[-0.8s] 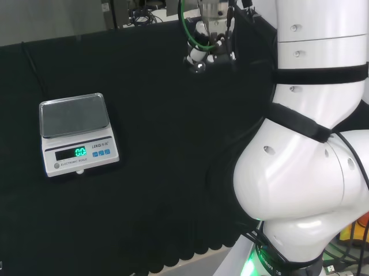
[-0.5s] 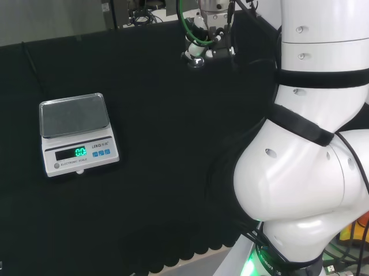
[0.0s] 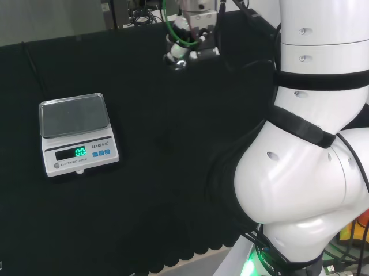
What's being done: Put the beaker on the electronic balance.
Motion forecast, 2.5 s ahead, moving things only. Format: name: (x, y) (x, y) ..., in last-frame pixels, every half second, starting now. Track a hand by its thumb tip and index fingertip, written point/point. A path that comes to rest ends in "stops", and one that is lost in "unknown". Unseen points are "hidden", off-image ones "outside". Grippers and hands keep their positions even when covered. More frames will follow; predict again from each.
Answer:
clear glass beaker: (178, 53) (137, 64) (85, 92) (73, 106) stops
five-fingered robot hand: (168, 60)/(173, 42) (129, 73)/(130, 53) (82, 103)/(78, 79) (70, 116)/(66, 91) (73, 116)/(63, 90) (74, 116)/(61, 89)

